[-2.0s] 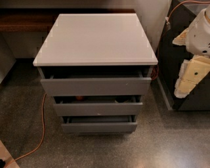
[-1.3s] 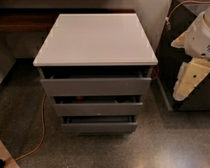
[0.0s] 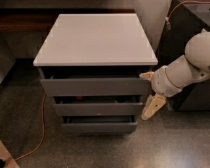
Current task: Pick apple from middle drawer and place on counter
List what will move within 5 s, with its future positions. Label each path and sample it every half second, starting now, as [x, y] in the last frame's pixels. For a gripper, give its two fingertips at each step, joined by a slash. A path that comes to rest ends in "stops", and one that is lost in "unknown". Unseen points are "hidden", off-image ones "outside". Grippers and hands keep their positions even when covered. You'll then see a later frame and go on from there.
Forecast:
robot gripper with yellow fingers: [140, 75]/[144, 118] [137, 79]/[140, 120] [133, 83]/[135, 121] [130, 88]/[133, 123] [128, 91]/[131, 125] [128, 93]/[131, 125] [127, 96]/[129, 127] [126, 96]/[128, 126] [126, 98]/[128, 127] [124, 97]/[127, 126] [123, 96]/[126, 124]

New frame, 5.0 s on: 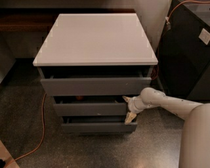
red apple: [80, 96] [80, 96] [80, 96] [80, 98] [80, 100] [80, 100] [80, 102] [80, 104] [80, 105] stops
gray drawer: [98, 105] [98, 105] [98, 105] [98, 107] [98, 108] [98, 108] [98, 109] [98, 111] stops
white bowl: hidden hidden hidden [102, 91] [102, 92] [102, 92] [103, 94] [103, 95] [103, 97] stops
green and yellow sponge: [122, 99] [122, 99] [122, 99] [123, 101] [123, 102] [123, 103] [124, 105] [124, 107] [124, 108] stops
robot gripper with yellow fingers: [123, 96]/[126, 124] [122, 98]/[124, 122] [121, 100]/[122, 118] [121, 103]/[121, 115] [121, 105]/[121, 114] [121, 105]/[121, 115] [121, 108]/[121, 117] [122, 110]/[121, 119] [122, 111]/[122, 121] stops

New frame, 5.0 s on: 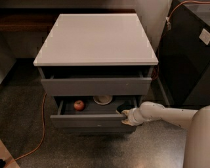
robot gripper with yellow fingers: [122, 112]/[122, 121] [122, 112]/[122, 121] [122, 112]/[122, 121] [122, 112]/[122, 123] [122, 113]/[122, 127] [124, 109]/[126, 135] [125, 107]/[128, 139] [121, 115]/[122, 126] [119, 114]/[120, 117] [117, 110]/[118, 113] [115, 107]/[116, 109]

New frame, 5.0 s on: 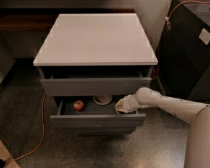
red apple: [79, 105] [79, 105] [79, 105] [79, 106] [79, 108] [78, 111] [78, 115] [77, 119] [77, 122] [77, 125] [76, 127]
gray drawer: [98, 112] [98, 112] [98, 112] [98, 112] [98, 114] [98, 116] [98, 118] [98, 120] [97, 122] [97, 124] [97, 125]
white bowl: [103, 97] [103, 97] [103, 97] [103, 98] [103, 99] [103, 103] [103, 106] [103, 109] [103, 112] [103, 114] [103, 116]
green and yellow sponge: [124, 108] [124, 108] [124, 108] [124, 109] [125, 111] [125, 115] [126, 119] [126, 123] [127, 126] [127, 128] [127, 131]
robot gripper with yellow fingers: [115, 107]/[116, 109] [115, 107]/[115, 110] [115, 107]/[115, 110] [115, 108]/[115, 111] [116, 111]/[116, 114] [117, 116]/[117, 118] [117, 121]/[118, 123] [117, 125]/[118, 127] [117, 128]/[118, 130] [117, 131]/[118, 133] [116, 133]/[117, 136]

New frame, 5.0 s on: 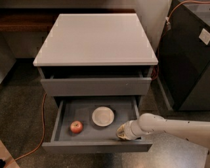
robot gripper with yellow fingers: [116, 133]/[117, 136] [111, 130]/[112, 133] [103, 125]/[106, 135] [94, 116]/[101, 139] [88, 112]/[99, 143] [87, 109]/[98, 141] [92, 104]/[100, 135] [90, 102]/[97, 131] [87, 102]/[93, 130] [83, 103]/[89, 131] [80, 105]/[85, 131]

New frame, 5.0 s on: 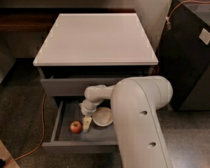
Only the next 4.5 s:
red apple: [76, 127] [76, 127] [76, 127] [76, 127] [76, 127] [76, 127] [76, 126] [73, 125] [69, 125] [65, 124]
robot gripper with yellow fingers: [80, 105]/[85, 131] [77, 107]/[83, 133] [75, 109]/[82, 134] [74, 110]/[82, 135] [71, 112]/[79, 138] [69, 115]/[77, 138] [70, 120]/[75, 135] [66, 120]/[71, 135] [62, 120]/[67, 135] [58, 119]/[63, 135]

